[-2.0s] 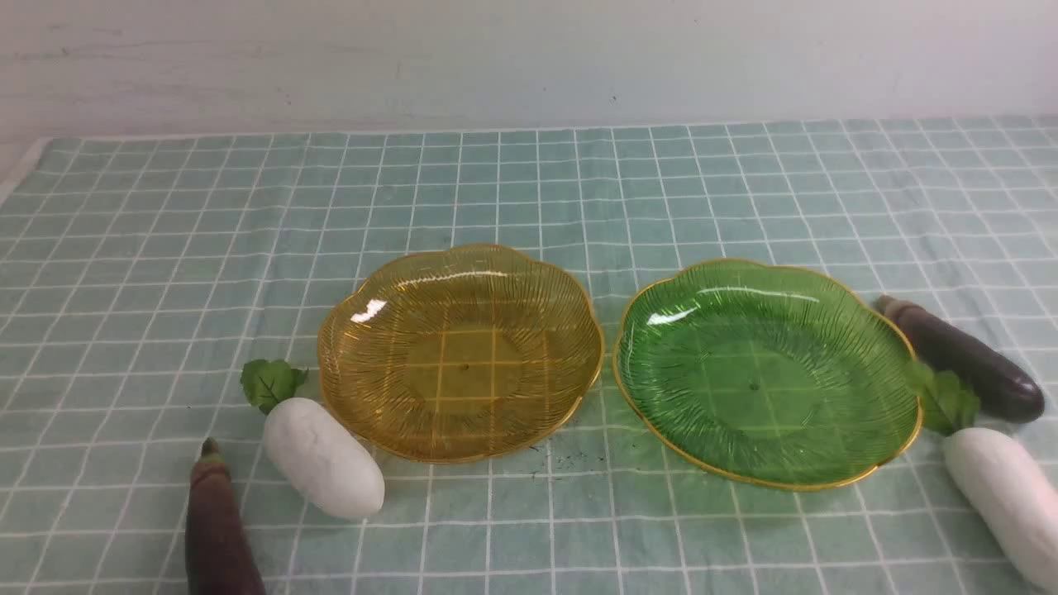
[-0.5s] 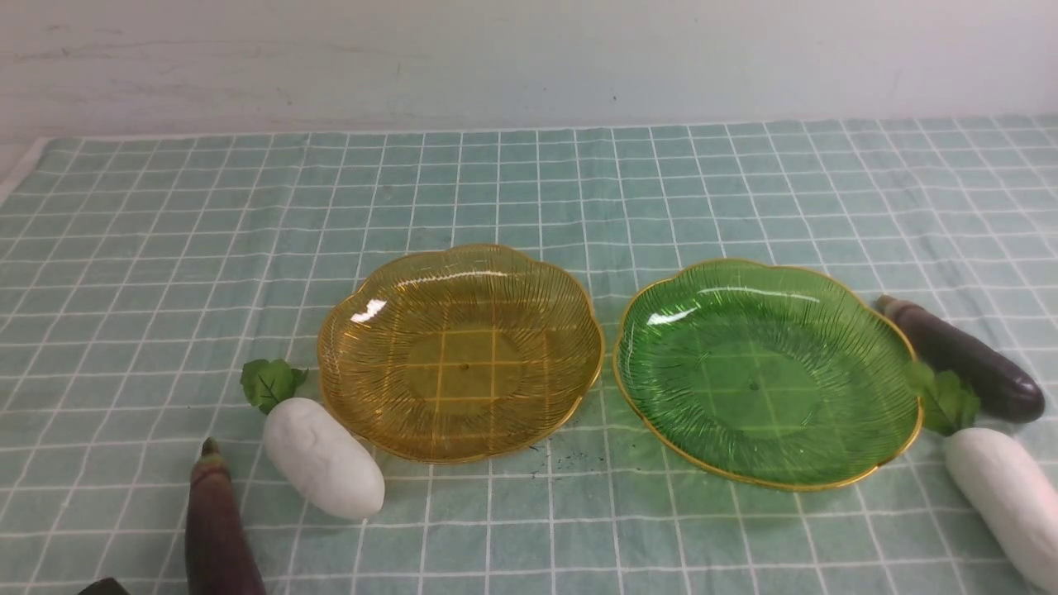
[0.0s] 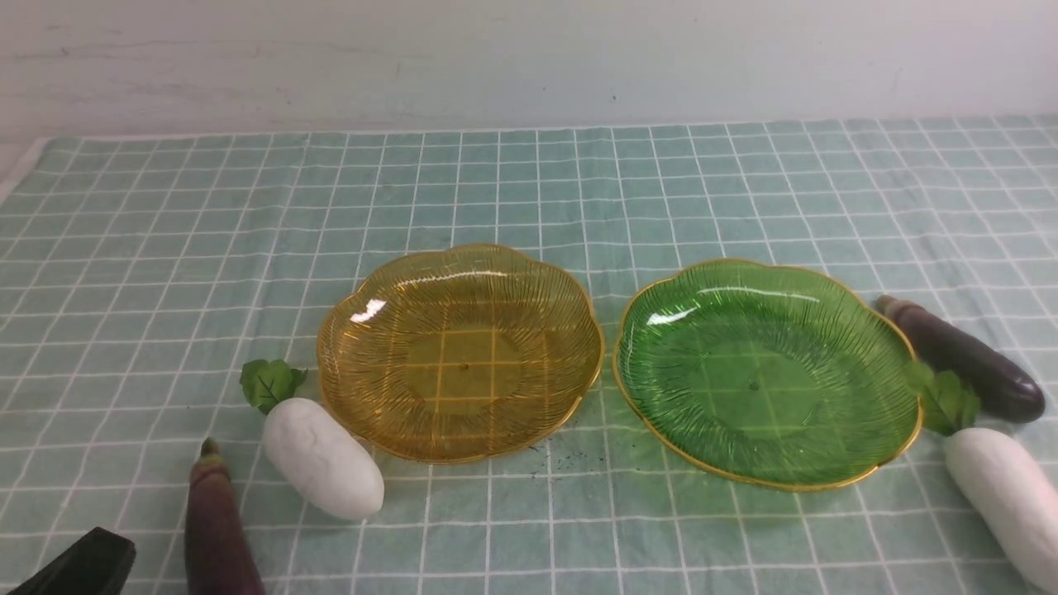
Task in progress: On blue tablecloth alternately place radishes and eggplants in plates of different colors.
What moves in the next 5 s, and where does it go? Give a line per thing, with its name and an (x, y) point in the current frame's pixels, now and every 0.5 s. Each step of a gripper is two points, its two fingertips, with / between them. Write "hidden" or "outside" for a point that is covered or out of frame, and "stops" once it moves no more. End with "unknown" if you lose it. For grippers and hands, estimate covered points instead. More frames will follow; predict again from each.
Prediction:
white radish with green leaves: (1003, 491) (1003, 491) (1003, 491) (1014, 465) (1024, 440) (927, 266) (622, 306) (487, 336) (468, 358) (466, 364) (463, 365)
robot's left gripper: (101, 534)/(101, 534) (166, 396)/(166, 396) outside (387, 557)/(387, 557) (387, 557)/(387, 557) (386, 561)/(386, 561) (384, 554)/(384, 554) (381, 558)/(381, 558) (381, 558)/(381, 558) (375, 565)/(375, 565) (373, 568)/(373, 568)
robot's right gripper: outside outside outside (1012, 496)/outside (993, 522)/outside (853, 283)/(918, 290) (487, 333)/(534, 315) (494, 339)/(557, 315) (830, 249)/(855, 249) (1051, 270)/(1053, 270) (1006, 347)/outside

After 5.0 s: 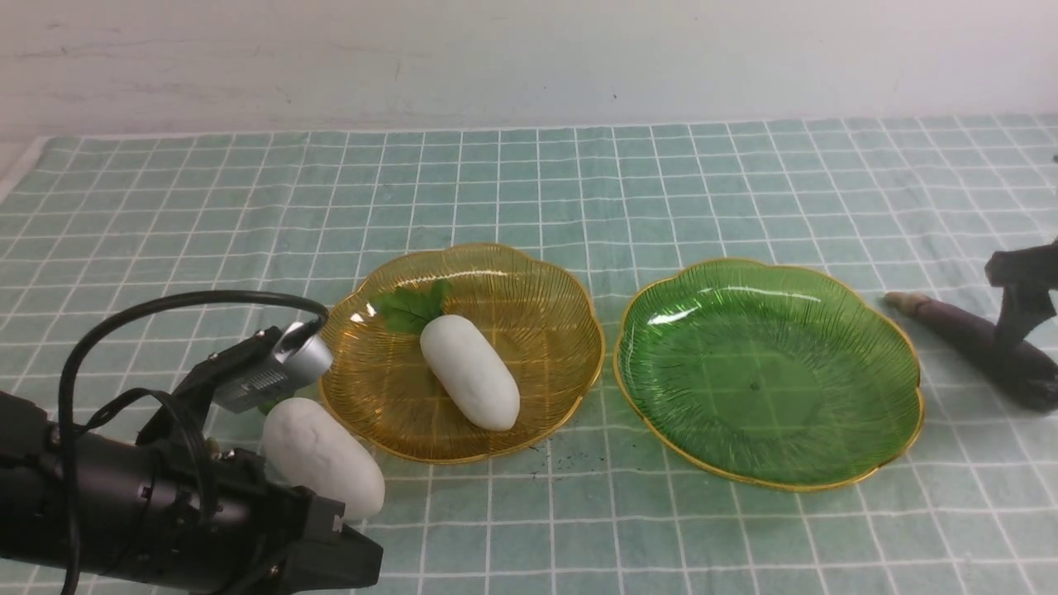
dark purple eggplant: (984, 350) (987, 337) (916, 228) (762, 365) (757, 403) stops
purple eggplant: (220, 539) (220, 539) (220, 539) (220, 539) (220, 539) (220, 539) (220, 539) (220, 539) (222, 539) (222, 539) (191, 475)
robot's left gripper: (373, 568)/(373, 568) (373, 571)/(373, 571) outside (370, 586)/(370, 586) (340, 588)/(341, 588) (303, 540)/(333, 532) (307, 420)/(350, 412) (157, 534)/(209, 523) (176, 533)/(224, 522) (196, 547)/(243, 535) (156, 554)/(203, 549)
robot's right gripper: (1006, 347)/outside (992, 378)/(1049, 386) (912, 287)/(964, 297) (783, 411)/(830, 404) (798, 424)/(864, 418) (871, 484)/(949, 480) (995, 591)/outside (1004, 519)/(1041, 506) (1003, 507)/(1036, 495) stops

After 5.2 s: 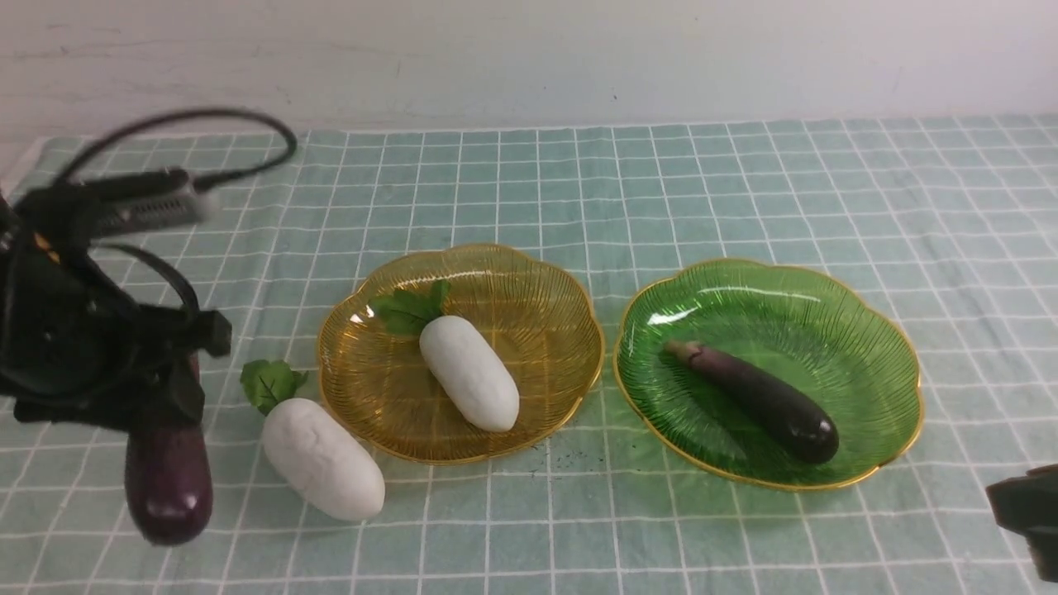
purple eggplant: (170, 433) (374, 301) (645, 375) (684, 405) (701, 355) (689, 360) stops
robot's left gripper: (140, 431)/(191, 424) (338, 290)/(378, 271) (625, 360)/(664, 354) (670, 393)/(708, 389) (685, 348)/(722, 340) (686, 313)/(722, 303) (673, 304)/(732, 287) (675, 314)/(694, 313) (654, 277)/(654, 277) (434, 222)/(435, 222) (215, 324)/(216, 324)
robot's right gripper: (1004, 504)/(1038, 492) (1004, 500)/(1037, 488) (1003, 499)/(1037, 487) (998, 505)/(1030, 493) (997, 507)/(1029, 494) (996, 507)/(1029, 494) (996, 507)/(1029, 494) (1032, 527)/outside outside outside outside

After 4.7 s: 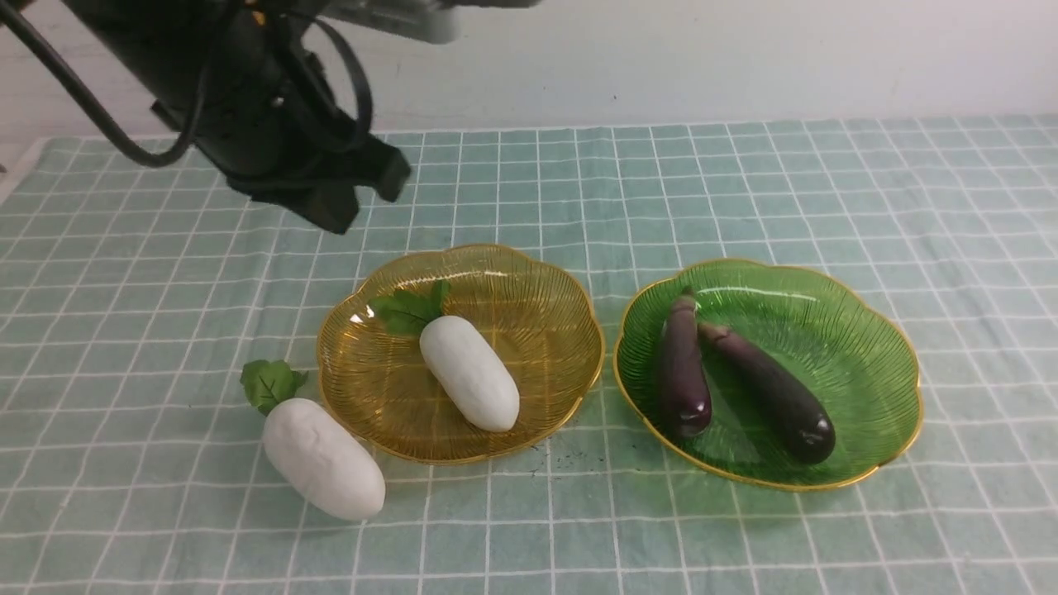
white radish with green leaves: (463, 365) (463, 365) (463, 365) (459, 361) (453, 354) (448, 352) (443, 357) (438, 362) (410, 378) (387, 395) (390, 395)
white radish with green leaves: (316, 448) (316, 448) (316, 448) (313, 448) (307, 448) (335, 420) (412, 351) (489, 283) (481, 344) (473, 390) (489, 382)
amber translucent plate: (461, 354) (461, 354) (461, 354) (457, 345) (450, 330) (446, 321) (446, 321) (446, 321) (463, 340) (469, 362) (469, 362)
robot's left gripper: (345, 217)/(345, 218) (218, 393)/(221, 393) (249, 382)/(292, 364) (265, 432)/(320, 406) (271, 414)/(316, 393) (259, 427)/(305, 410) (299, 242)/(342, 224) (461, 241)/(498, 227) (455, 292)/(503, 277) (439, 366)/(491, 353) (433, 357)/(503, 341)

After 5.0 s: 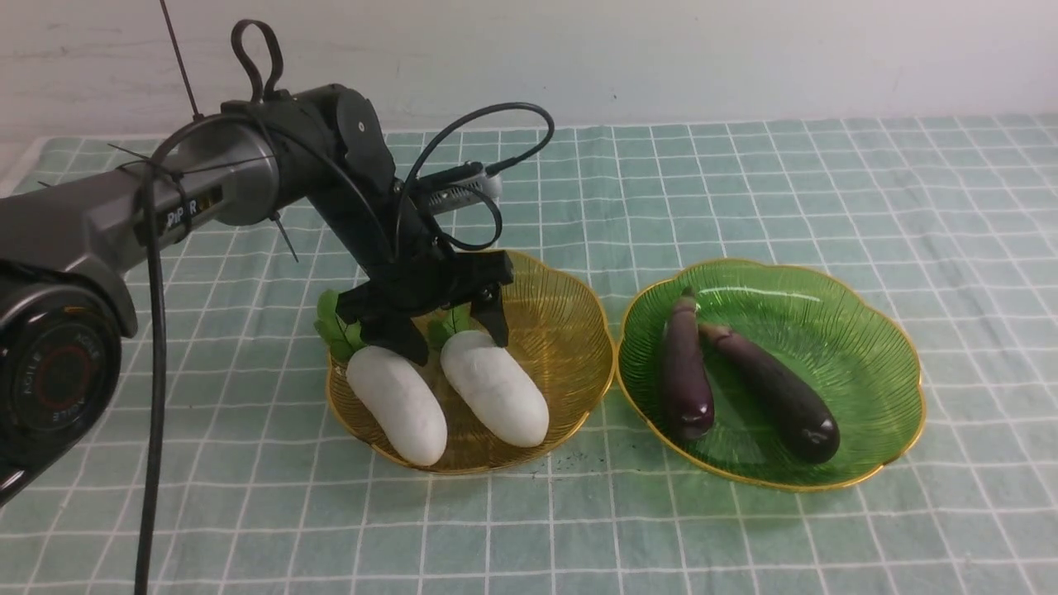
white radish with green leaves: (390, 395) (417, 385) stops
robot's left gripper: (433, 357)/(503, 341) (448, 281)/(515, 261) (484, 219)/(486, 219) (483, 219)/(483, 219) (483, 219)/(483, 219) (476, 164)/(476, 164) outside (184, 20)/(184, 20) (175, 391)/(175, 391) (222, 509)/(222, 509) (174, 509)/(174, 509)

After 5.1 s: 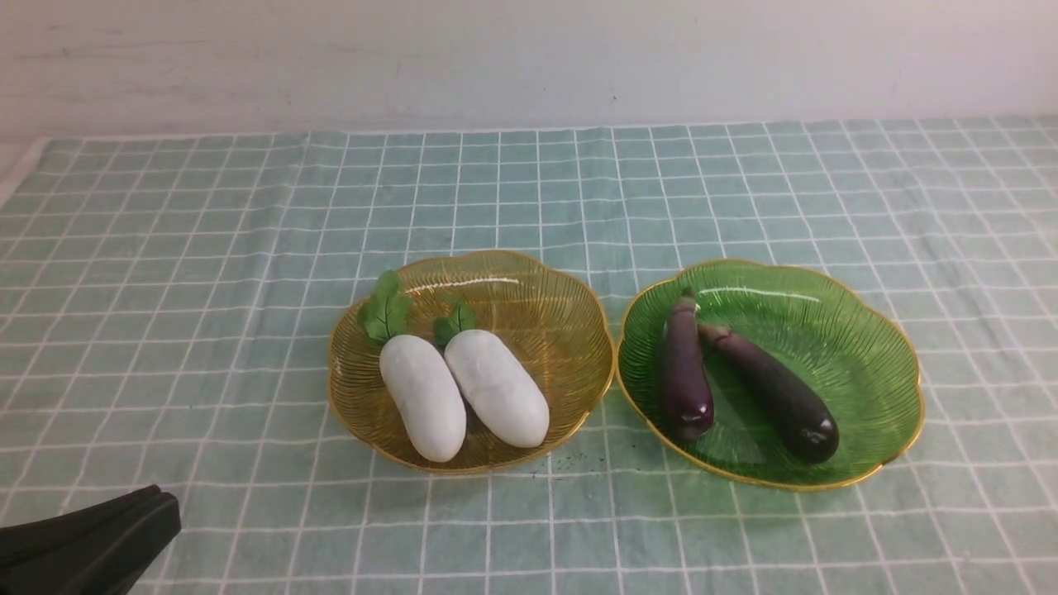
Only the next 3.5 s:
robot's left gripper: (168, 509)/(168, 509) (69, 561)/(69, 561) outside stops

